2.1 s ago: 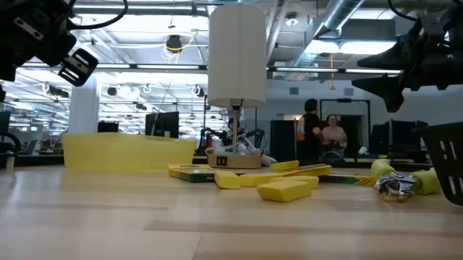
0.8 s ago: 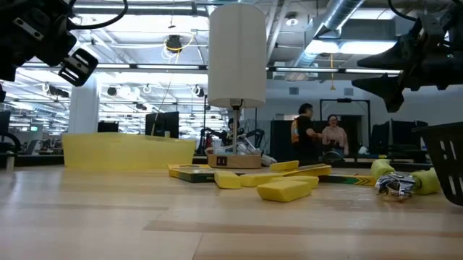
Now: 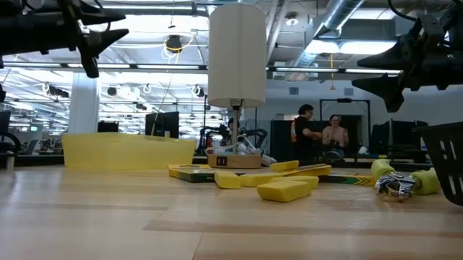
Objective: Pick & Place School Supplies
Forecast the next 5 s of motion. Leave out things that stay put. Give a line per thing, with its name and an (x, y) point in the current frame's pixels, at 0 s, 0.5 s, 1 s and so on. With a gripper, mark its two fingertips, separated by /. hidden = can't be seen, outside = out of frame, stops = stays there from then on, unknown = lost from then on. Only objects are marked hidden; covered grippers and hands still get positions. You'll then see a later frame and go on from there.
robot's left gripper: (130, 31)/(127, 19) (129, 32)/(127, 19) (131, 40)/(129, 28) (137, 55)/(137, 43) (135, 58)/(135, 47) (131, 15)/(127, 1) outside (169, 29)/(169, 17) (196, 19)/(197, 10) (196, 30)/(197, 22) (193, 44)/(193, 37)
robot's right gripper: (355, 68)/(351, 85) (355, 68)/(351, 85) (350, 73)/(351, 88) (352, 78)/(358, 94) (355, 73)/(358, 91) outside/(362, 10) outside outside (360, 37)/(366, 46) (399, 49)/(410, 58) (358, 90)/(383, 100)

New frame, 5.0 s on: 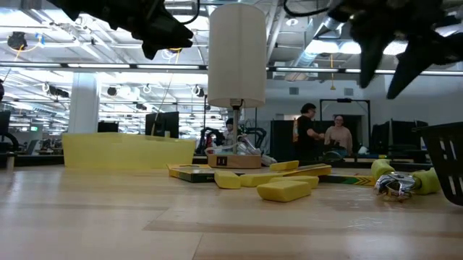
metal pliers with yellow-green handles: (405, 181) (405, 181) (405, 181) (405, 181) (405, 181) (398, 176) (384, 162) (369, 148) (362, 96) (382, 58) (433, 40)
yellow pencil box with green chevrons: (346, 179) (346, 179) (346, 179) (346, 179) (346, 179) (344, 177) (338, 171) (333, 165) (333, 174) stops
yellow eraser: (284, 165) (284, 165) (284, 165) (284, 165) (284, 165) (283, 165) (279, 165) (276, 165) (271, 164) stops
robot's left gripper: (193, 44)/(193, 37) (192, 43)/(192, 35) (191, 46)/(191, 38) (190, 51)/(190, 43) (190, 54)/(190, 47) (189, 55)/(190, 48) (184, 67)/(185, 60) (192, 46)/(192, 38) (193, 44)/(193, 36) stops
robot's right gripper: (362, 89)/(386, 99) (330, 121)/(360, 135) (358, 137)/(390, 146) (357, 152)/(391, 159) (357, 153)/(390, 160) (364, 171)/(393, 177) (365, 172)/(371, 173) (325, 136)/(328, 137) (322, 94)/(325, 95) (325, 45)/(326, 48) outside

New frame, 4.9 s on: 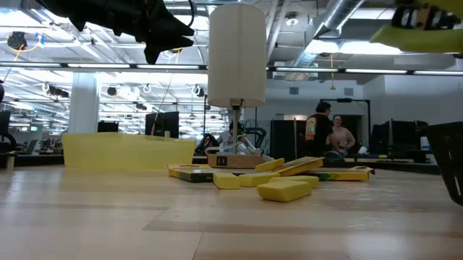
metal pliers with yellow-green handles: (427, 30) (459, 79) hidden hidden hidden hidden hidden hidden hidden hidden hidden
black plastic basket: (447, 160) (447, 160) (451, 157) (455, 148) (459, 139) stops
robot's left gripper: (193, 42)/(194, 34) (193, 46)/(194, 38) (192, 49)/(193, 41) (191, 50)/(193, 42) (189, 55)/(191, 48) (189, 55)/(191, 47) (190, 52)/(192, 45) (191, 51)/(192, 43) (191, 51)/(193, 43) (189, 56)/(191, 49) (188, 58)/(190, 50)

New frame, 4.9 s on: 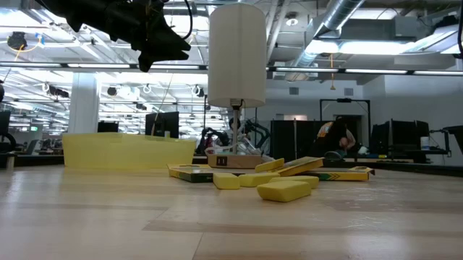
metal pliers with yellow-green handles: hidden hidden hidden hidden hidden hidden (438, 16) (423, 17) (455, 3) (459, 8) hidden
robot's left gripper: (189, 57)/(190, 49) (186, 62)/(188, 54) (186, 63)/(188, 56) (185, 66)/(187, 59) (186, 63)/(189, 56) (187, 61)/(189, 54) (189, 59)/(190, 52) (190, 53)/(192, 43) (191, 51)/(193, 41) stops
robot's right gripper: outside outside outside outside outside outside (412, 42)/(413, 43) (376, 20)/(374, 22) outside outside outside

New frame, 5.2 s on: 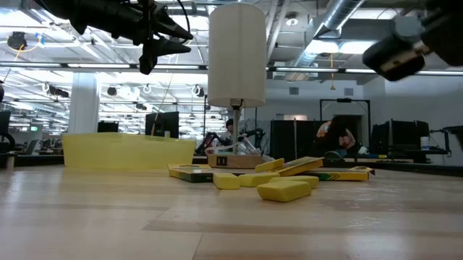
yellow pencil box: (292, 168) (292, 168) (292, 168) (292, 168) (292, 168) (292, 168) (291, 168) (286, 167) (278, 167) stops
yellow eraser: (270, 165) (270, 165) (270, 165) (270, 165) (270, 165) (270, 165) (269, 165) (265, 165) (260, 165) stops
robot's left gripper: (191, 49)/(193, 38) (191, 49)/(193, 38) (191, 49)/(193, 38) (191, 51)/(193, 41) (188, 76)/(190, 69) (188, 107)/(190, 101) stops
robot's right gripper: outside outside outside (375, 43)/(356, 65) (270, 67)/(284, 83) (298, 109)/(327, 125) (316, 150)/(345, 161) (298, 156)/(321, 170) (283, 149)/(303, 164) (287, 148)/(310, 164) (283, 147)/(304, 163)

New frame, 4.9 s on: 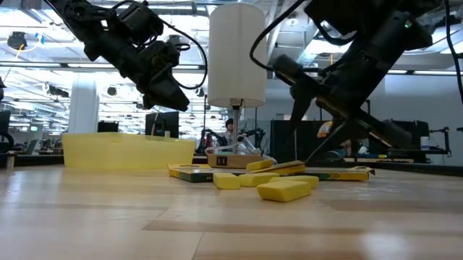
yellow pencil box: (276, 169) (276, 169) (276, 169) (277, 169) (280, 169) (267, 165) (273, 115) (258, 78) (234, 34) (215, 2) hidden
yellow eraser: (260, 165) (260, 165) (260, 165) (259, 165) (258, 165) (245, 165) (227, 171) stops
robot's left gripper: (187, 109)/(189, 104) (187, 110)/(188, 104) (183, 113)/(185, 108) (183, 114)/(184, 109) (182, 115)/(183, 110) (181, 115)/(183, 110) (191, 95)/(193, 88) (187, 64)/(188, 55) (175, 37)/(174, 25) (178, 4)/outside outside
robot's right gripper: (283, 147)/(304, 163) (287, 149)/(309, 165) (264, 165)/(284, 183) (276, 171)/(293, 185) (285, 160)/(304, 174) (290, 164)/(291, 165) (283, 99)/(283, 99) (271, 60)/(271, 60) (246, 15)/(246, 15) outside outside

